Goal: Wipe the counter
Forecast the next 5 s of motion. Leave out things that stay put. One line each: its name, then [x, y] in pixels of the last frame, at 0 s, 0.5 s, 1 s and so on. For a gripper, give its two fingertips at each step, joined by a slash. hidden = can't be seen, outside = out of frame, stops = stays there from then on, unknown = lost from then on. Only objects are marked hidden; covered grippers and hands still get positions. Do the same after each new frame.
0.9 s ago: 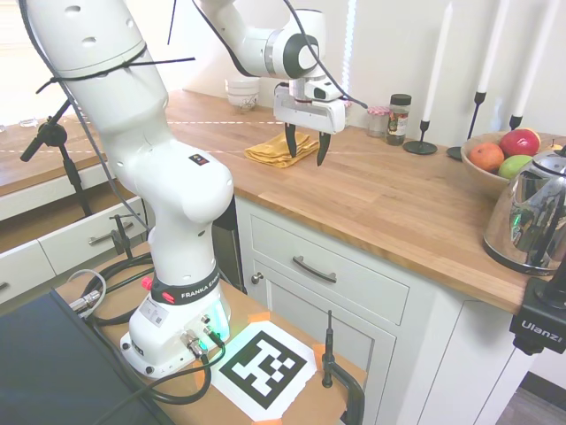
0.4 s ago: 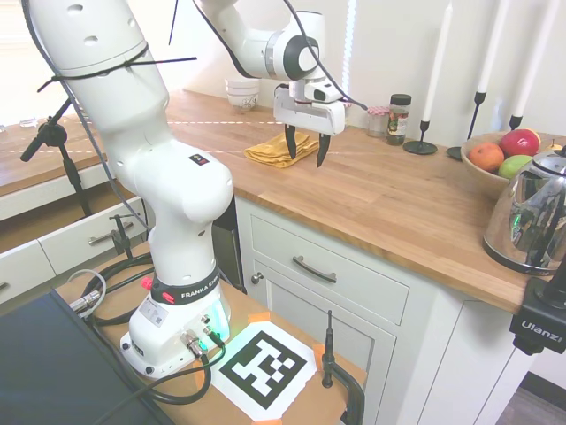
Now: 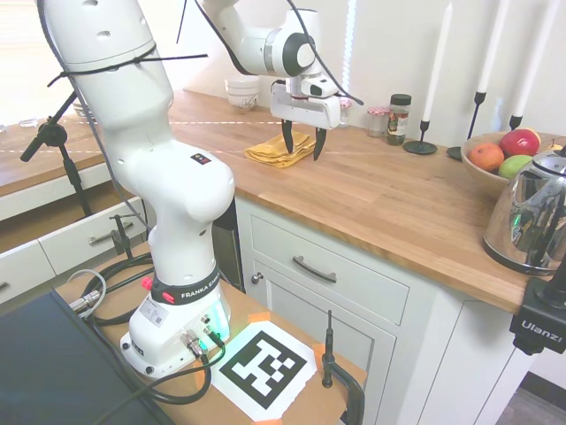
yellow cloth: [282, 150] [282, 150] [282, 150] [282, 150] [282, 150] [284, 150] [288, 150] [295, 152] [304, 154] [318, 158] [342, 166]
gripper: [315, 155]/[292, 149] [298, 144]/[277, 139] [292, 140]/[271, 135] [293, 151]/[272, 147] [294, 154]/[273, 150] [293, 154]/[274, 150] [291, 154]/[278, 151] [287, 152]/[285, 152] [289, 153]/[289, 153] [312, 160]/[312, 160] [336, 168]/[335, 167]

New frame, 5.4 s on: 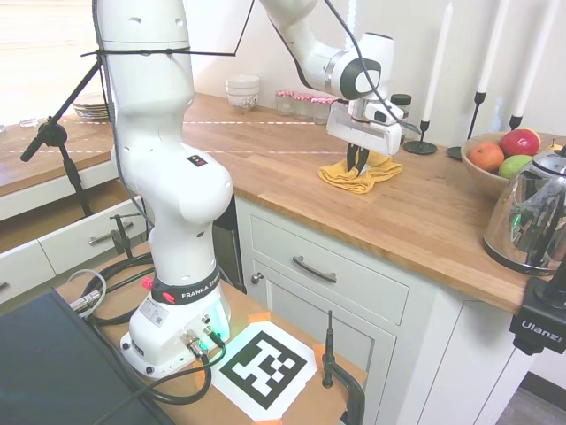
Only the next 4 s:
yellow cloth: [361, 172] [359, 171] [355, 170] [325, 160] [301, 153] [281, 147] [277, 146] stops
gripper: [353, 173]/[352, 173] [360, 174]/[359, 173] [346, 171]/[346, 170] [319, 161]/[319, 161] [294, 152]/[294, 152] [276, 148]/[276, 148] [270, 146]/[269, 146] [273, 147]/[268, 146] [277, 147]/[264, 145]

